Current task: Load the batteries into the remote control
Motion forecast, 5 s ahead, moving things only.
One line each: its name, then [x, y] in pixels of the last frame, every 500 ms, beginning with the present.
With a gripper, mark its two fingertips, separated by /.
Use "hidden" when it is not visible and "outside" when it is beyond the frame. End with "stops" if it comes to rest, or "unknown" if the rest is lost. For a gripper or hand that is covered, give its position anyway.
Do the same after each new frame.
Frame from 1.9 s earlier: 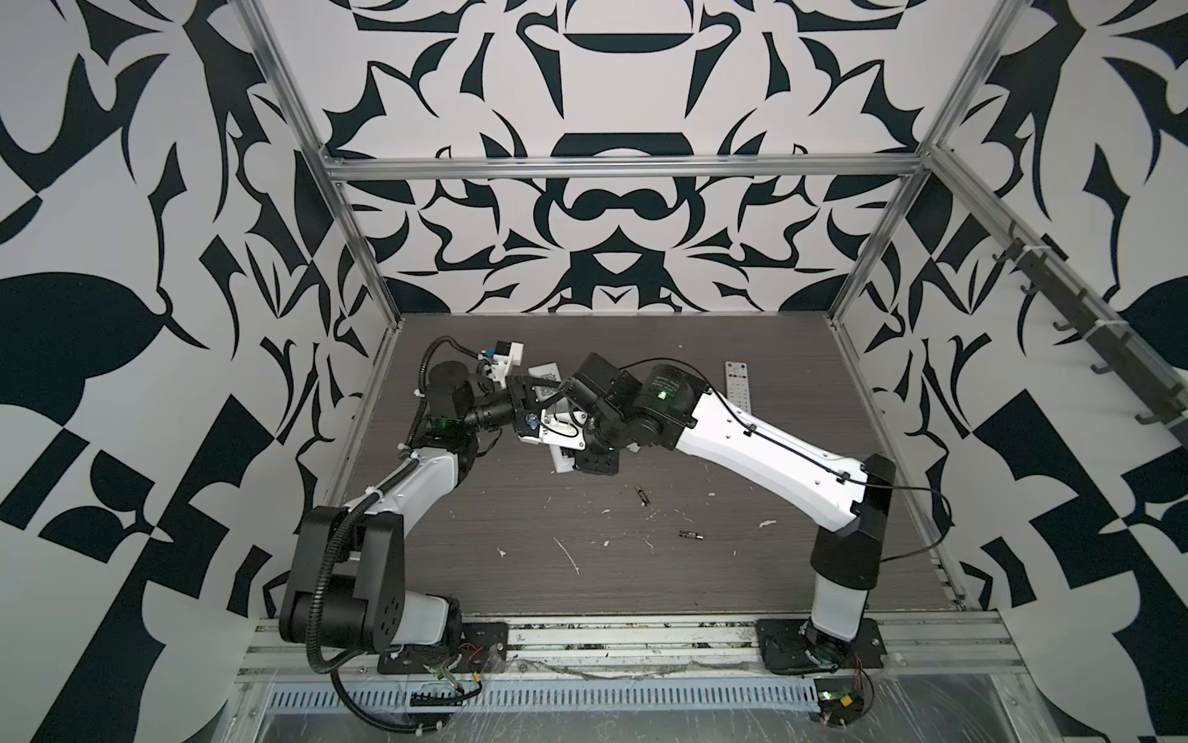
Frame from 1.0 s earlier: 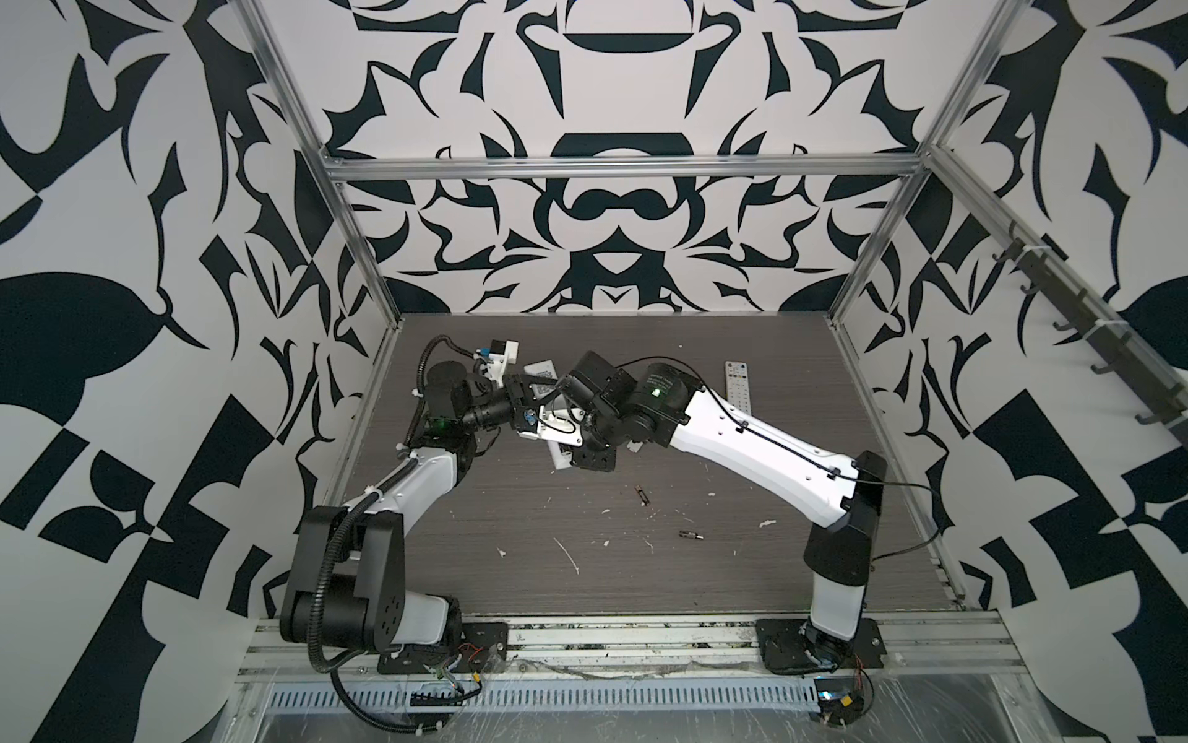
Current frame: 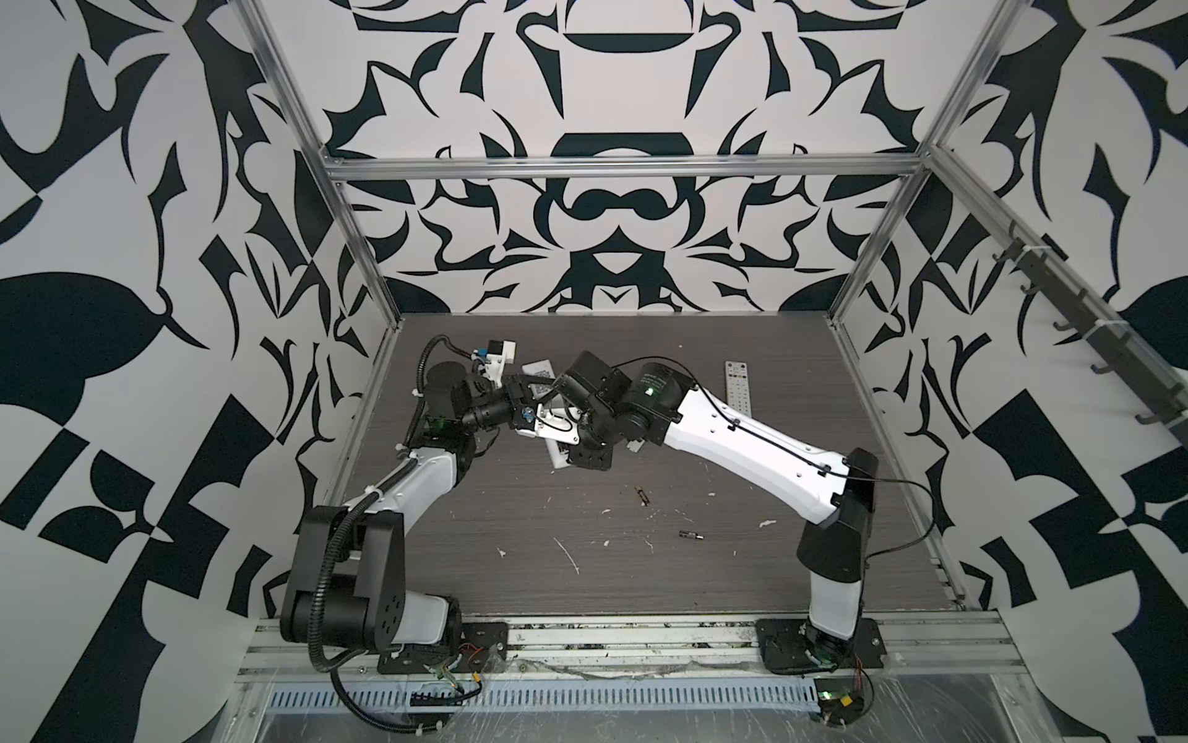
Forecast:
white remote with battery compartment: [549, 414] [549, 413] [551, 422] [547, 432] [544, 439] stops
robot's left gripper: [563, 389]/[565, 385] [565, 387]/[566, 384] [559, 398]/[561, 393] [551, 405]/[554, 400] [549, 415]/[552, 410] stops
robot's right gripper: [568, 447]/[569, 442] [564, 444]/[565, 439] [582, 440]/[603, 407] [631, 412]/[669, 404] [626, 430]/[662, 427] [610, 422]/[643, 413] [604, 437]/[633, 425] [625, 457]/[655, 446] [620, 465]/[650, 454] [626, 462]/[650, 449] [628, 457]/[643, 448]

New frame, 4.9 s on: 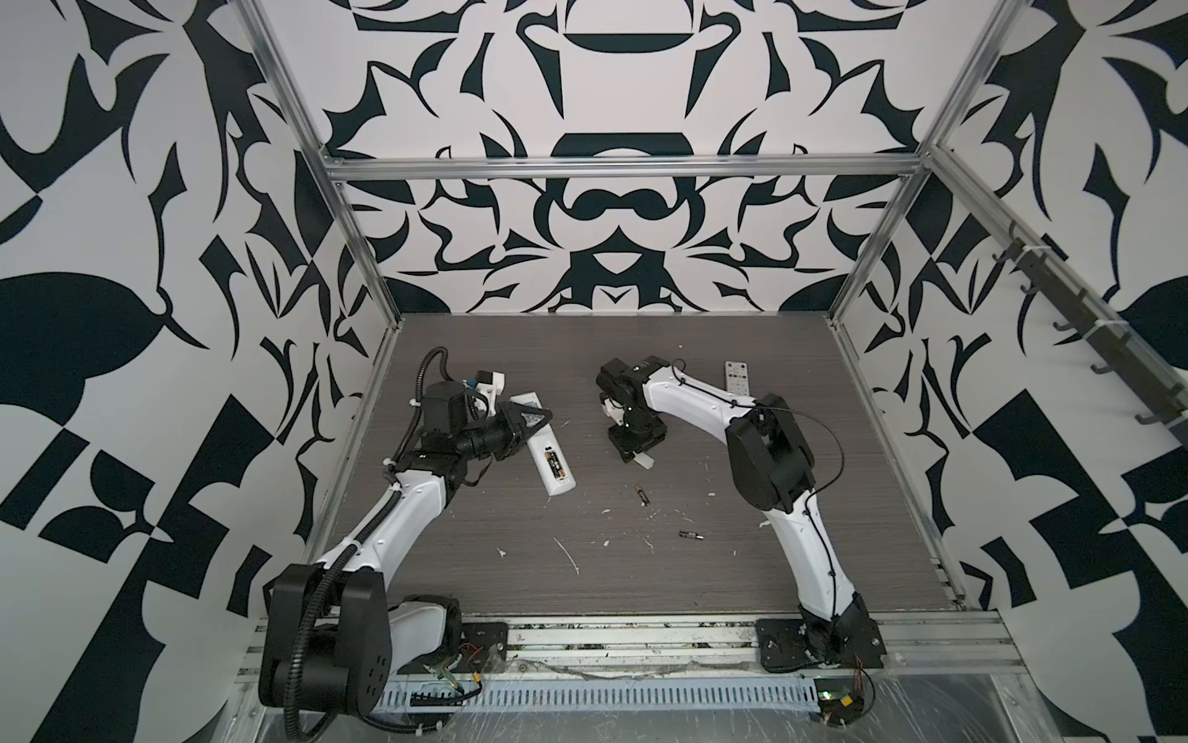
white remote with battery compartment: [544, 444] [544, 444] [544, 441] [545, 425] [543, 404] [542, 395] stops
small white battery cover: [642, 459] [642, 457] [642, 448] [639, 406] [594, 399] [566, 406] [558, 411] stops
robot's left gripper: [547, 420]/[550, 415] [547, 419]/[551, 414] [548, 419]/[551, 415] [549, 407]/[552, 402] [543, 375]/[547, 370] stops
robot's right gripper: [627, 459]/[645, 448] [628, 452]/[641, 444] [631, 448]/[639, 442] [636, 401]/[647, 396] [576, 378]/[587, 376] [551, 398]/[562, 394] [551, 395]/[563, 391] [549, 398]/[560, 393] [547, 401]/[558, 396] [543, 404]/[560, 397] [538, 404]/[562, 393]

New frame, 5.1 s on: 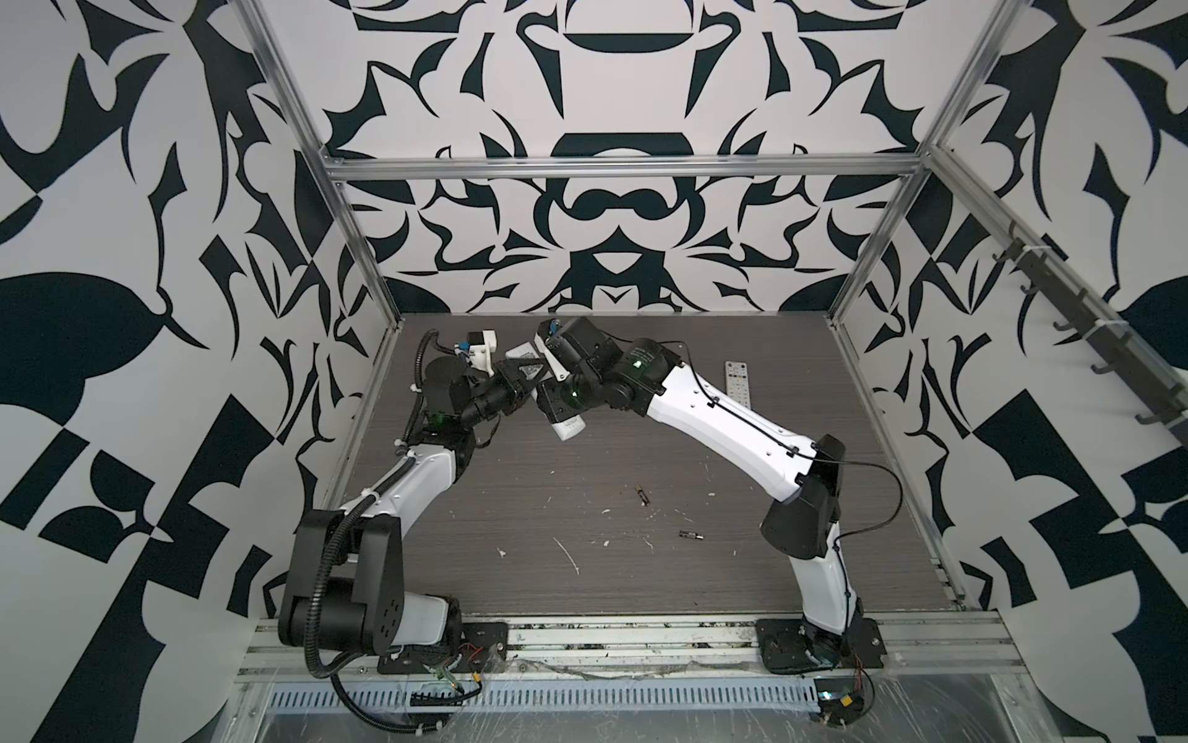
white remote with battery compartment: [544, 392] [550, 396] [553, 401] [553, 403] [553, 402] [551, 402] [551, 407] [551, 409] [550, 410] [533, 412] [516, 416]
small white battery cover: [557, 411] [561, 415] [562, 422] [562, 423] [561, 422] [559, 422] [559, 427] [559, 429] [557, 431] [541, 430] [525, 429]
robot's left gripper: [548, 367]/[550, 362] [553, 371]/[555, 367] [563, 375]/[564, 371] [563, 375]/[564, 371] [563, 374]/[564, 370] [563, 375]/[563, 371] [562, 381]/[563, 377] [561, 383]/[563, 379] [559, 385]/[561, 381] [557, 386]/[559, 382] [506, 403]/[514, 399]
robot's right gripper: [538, 404]/[563, 393] [541, 394]/[569, 380] [570, 410]/[587, 391] [565, 423]/[581, 408] [566, 420]/[582, 406] [564, 408]/[580, 397] [567, 403]/[584, 392] [558, 424]/[576, 412] [558, 426]/[573, 416] [560, 419]/[573, 411] [587, 398]/[612, 386]

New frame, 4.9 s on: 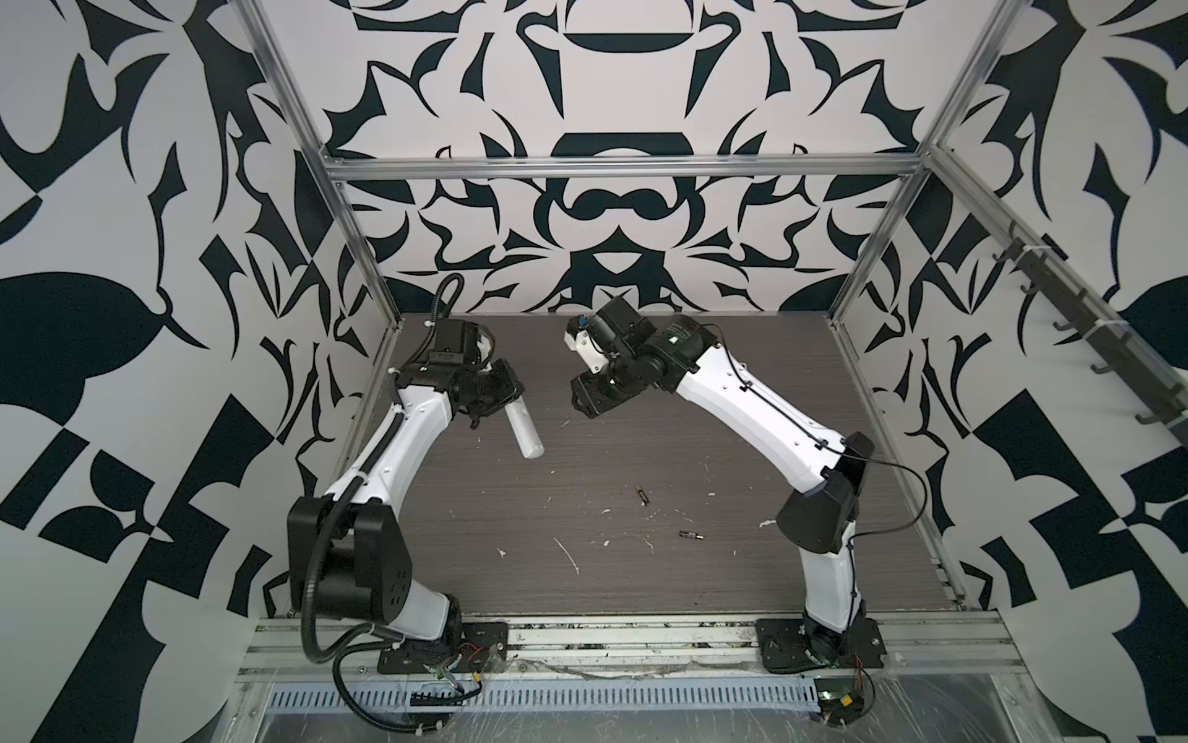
white remote with battery compartment: [518, 414] [501, 427] [506, 437] [513, 441] stops
white remote control: [739, 394] [739, 394] [739, 394] [739, 394] [739, 394] [739, 394] [739, 394] [739, 394] [726, 383] [681, 352] [624, 342]
robot's left gripper: [514, 395]/[521, 390] [489, 416]/[498, 415] [501, 417]/[509, 419] [503, 425]/[518, 428] [508, 420]/[533, 420] [555, 440]/[582, 436] [586, 429]/[619, 420] [590, 420]/[630, 408] [594, 415]/[633, 402] [586, 367]/[609, 344] [600, 342]/[617, 324]
robot's right gripper: [577, 402]/[601, 390] [643, 392]/[670, 384] [662, 384]/[688, 380] [665, 382]/[691, 377] [670, 382]/[697, 378] [686, 392]/[724, 389] [723, 403]/[760, 407] [722, 411]/[749, 414] [718, 413]/[738, 416] [667, 370]/[679, 374] [617, 371]/[622, 374]

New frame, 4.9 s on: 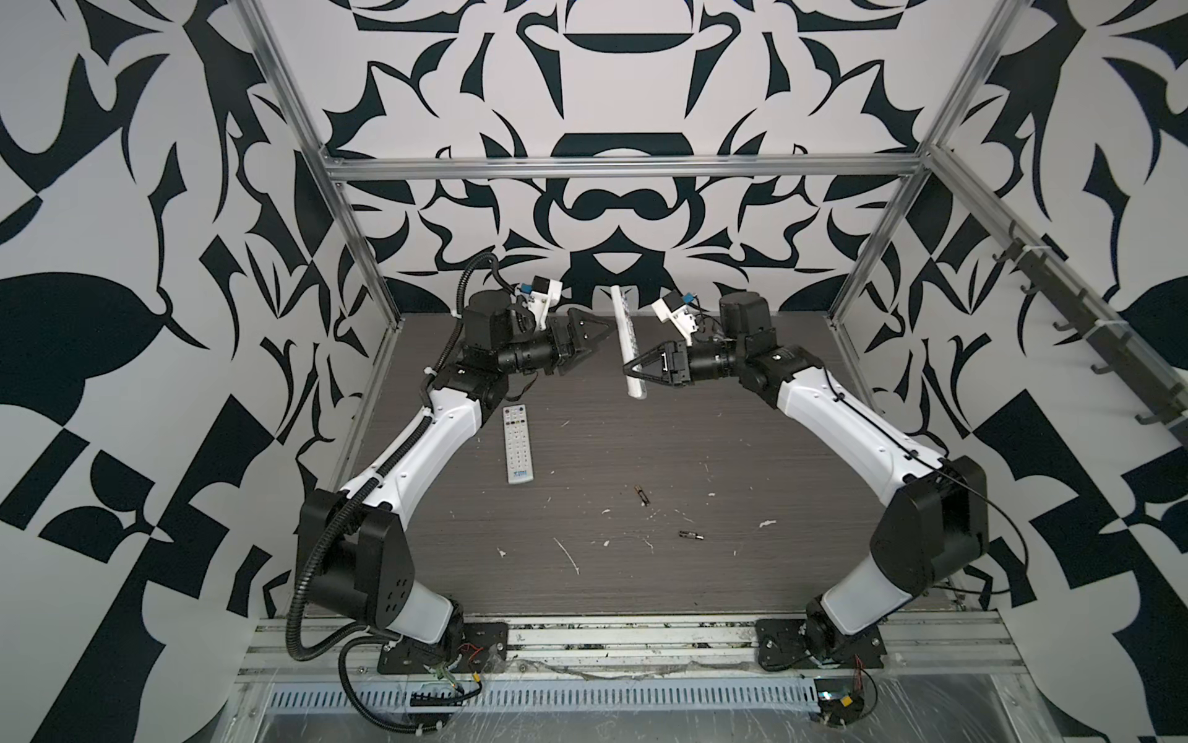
white remote control: [627, 342] [609, 344] [600, 345] [595, 345] [587, 355] [577, 371] [572, 381] [575, 379] [577, 379] [586, 373] [610, 356]
robot's left gripper: [597, 345]/[615, 326] [604, 329]/[618, 313] [608, 317]/[614, 308] [602, 322]/[610, 311] [556, 345]/[571, 326] [546, 376]/[559, 354] [549, 380]/[561, 357] [554, 380]/[565, 356] [555, 377]/[566, 354] [554, 381]/[575, 335] [560, 368]/[584, 331]
robot's right gripper: [624, 370]/[629, 372] [606, 372]/[608, 374] [604, 375]/[605, 376] [608, 370]/[623, 365] [598, 410]/[626, 366] [590, 426]/[610, 380] [589, 412]/[601, 378] [594, 402]/[601, 378] [595, 400]/[603, 376] [602, 405]/[612, 380] [628, 388]/[648, 368]

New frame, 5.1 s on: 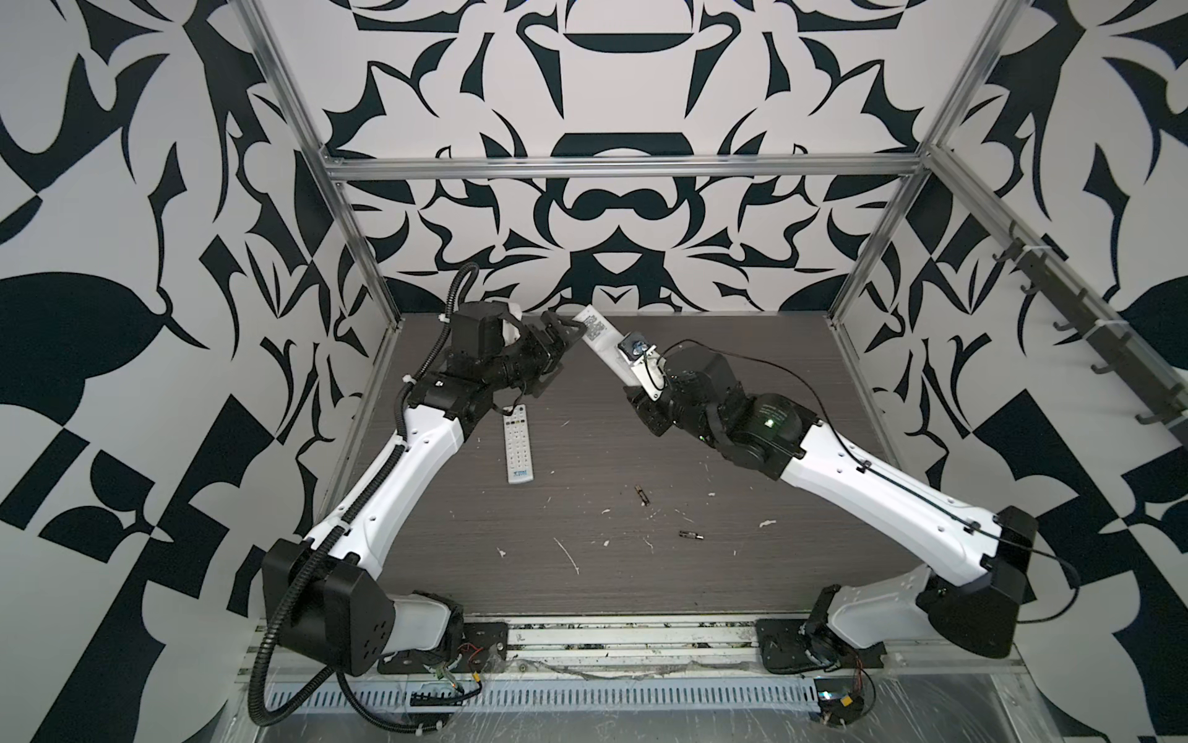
white remote control: [614, 353] [614, 360] [613, 357] [597, 364] stops
robot's left gripper: [564, 364]/[586, 328] [595, 337]/[612, 307] [609, 325]/[612, 319] [593, 332]/[598, 327] [584, 341]/[592, 337] stops
robot's right gripper: [626, 388]/[647, 369] [617, 396]/[639, 379] [613, 397]/[635, 382] [621, 378]/[666, 364] [624, 365]/[653, 397] [610, 365]/[634, 401] [601, 372]/[626, 407] stops

